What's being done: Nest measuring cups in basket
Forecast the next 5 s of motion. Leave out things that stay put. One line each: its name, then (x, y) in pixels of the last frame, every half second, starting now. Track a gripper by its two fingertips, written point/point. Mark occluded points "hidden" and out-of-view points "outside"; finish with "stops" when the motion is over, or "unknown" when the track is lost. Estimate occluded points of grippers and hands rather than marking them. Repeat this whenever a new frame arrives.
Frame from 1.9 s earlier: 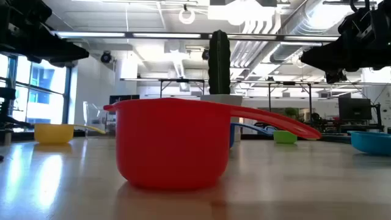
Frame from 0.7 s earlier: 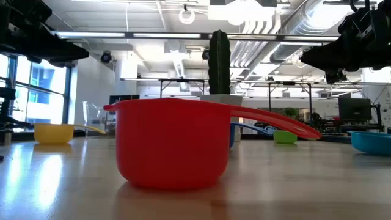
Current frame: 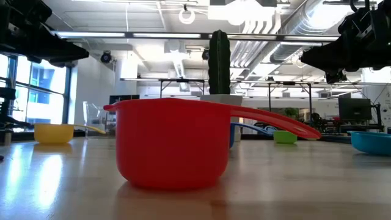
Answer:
robot's left gripper: (88, 54)/(86, 53) (88, 54)/(86, 53) (88, 53)/(86, 53) (91, 54)/(90, 52) (92, 56)/(91, 52) (92, 53)/(92, 50) (94, 41)/(93, 37) (94, 28)/(93, 23) (94, 35)/(95, 28) (93, 17)/(92, 8) outside
robot's right gripper: (303, 57)/(301, 60) (303, 57)/(301, 60) (303, 57)/(301, 60) (303, 57)/(301, 60) (303, 57)/(301, 60) (303, 57)/(301, 60) (303, 56)/(301, 60) (302, 56)/(301, 60) (303, 42)/(301, 47) (307, 14)/(304, 19) outside/(310, 6)

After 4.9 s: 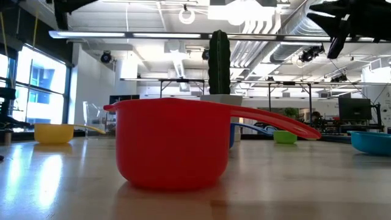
red measuring cup: (183, 139) (183, 139) (183, 139) (183, 139) (183, 139) (183, 139) (183, 139) (183, 139) (183, 139) (173, 134) (164, 127)
robot's left gripper: outside outside outside outside (172, 15)/outside (166, 46)/(159, 30) (161, 62)/(153, 44) (173, 74)/(168, 54) (187, 107)/(185, 91) (174, 135)/(172, 126) (172, 133)/(172, 133)
robot's right gripper: (309, 7)/(307, 13) outside outside outside outside (275, 2)/(275, 9) (271, 13)/(271, 20) stops

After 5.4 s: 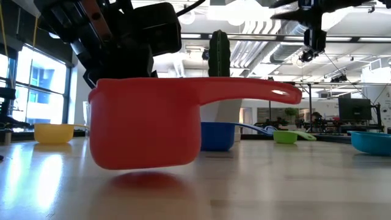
red measuring cup: (160, 118) (182, 93) (206, 75) (231, 58) (245, 47) (240, 45) (234, 43) (224, 43) (212, 43) (201, 42) (190, 38)
robot's left gripper: (172, 133)/(172, 132) (189, 110)/(189, 110) (209, 93)/(209, 93) (228, 66)/(228, 66) (243, 55)/(243, 55) (244, 43)/(245, 43) (229, 54)/(230, 53) (223, 55)/(223, 54) (218, 52)/(218, 52) (205, 55)/(205, 55) (199, 50)/(199, 50)
robot's right gripper: (268, 7)/(269, 15) outside outside outside outside outside (302, 6)/(302, 14) (276, 19)/(278, 28) (260, 19)/(263, 28) (253, 8)/(256, 22) outside/(249, 2)

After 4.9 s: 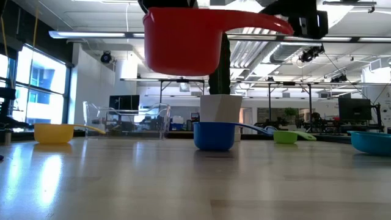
red measuring cup: (195, 38) (153, 38) (177, 40) (202, 42) (234, 35) (253, 24) (255, 27) (254, 31) (259, 22) (310, 18) (361, 14)
robot's left gripper: (201, 52)/(201, 51) (171, 56)/(171, 55) (169, 54)/(168, 54) (199, 59)/(199, 58) (231, 49)/(231, 49) (246, 36)/(246, 36) (247, 36)/(247, 35) (247, 40)/(247, 40) (255, 28)/(257, 25) (235, 26)/(237, 22) (225, 10)/(227, 5)
robot's right gripper: outside/(253, 14) outside outside outside/(237, 11) (243, 12)/(250, 30) (250, 24)/(257, 41) (251, 36)/(255, 43) (252, 45)/(253, 46) (256, 46)/(256, 46) (279, 48)/(280, 48) (326, 27)/(326, 27)

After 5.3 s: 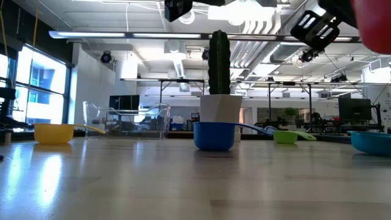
robot's left gripper: (224, 4)/outside (223, 4)/outside (223, 5)/outside (223, 5)/outside (223, 5)/outside (223, 5)/outside (223, 5)/outside (177, 38)/(180, 34) (102, 63)/(102, 62) (63, 85)/(64, 85) (88, 98)/(88, 97)
robot's right gripper: (371, 23)/(371, 23) outside outside outside outside outside outside outside (358, 73)/(343, 80) (305, 74)/(298, 80) (286, 78)/(282, 84)

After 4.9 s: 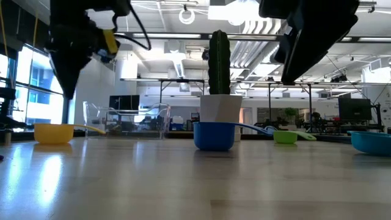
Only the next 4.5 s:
dark blue measuring cup: (218, 136) (218, 136) (218, 136) (218, 136) (218, 136) (218, 136) (223, 135) (230, 129) (242, 86) (257, 21)
robot's left gripper: (72, 99)/(73, 99) (144, 82)/(143, 79) (144, 83)/(142, 78) (135, 87)/(134, 83) (136, 88)/(135, 83) (136, 88)/(135, 83) (136, 88)/(135, 83) (136, 88)/(135, 83) (135, 88)/(135, 83) (133, 86)/(132, 81)
robot's right gripper: (289, 77)/(285, 83) (267, 69)/(267, 76) (222, 50)/(224, 58) (204, 62)/(206, 66) (200, 95)/(203, 98) (204, 121)/(207, 123) (210, 130)/(213, 132) (215, 132)/(215, 133) (209, 75)/(209, 75) (270, 1)/(270, 1)

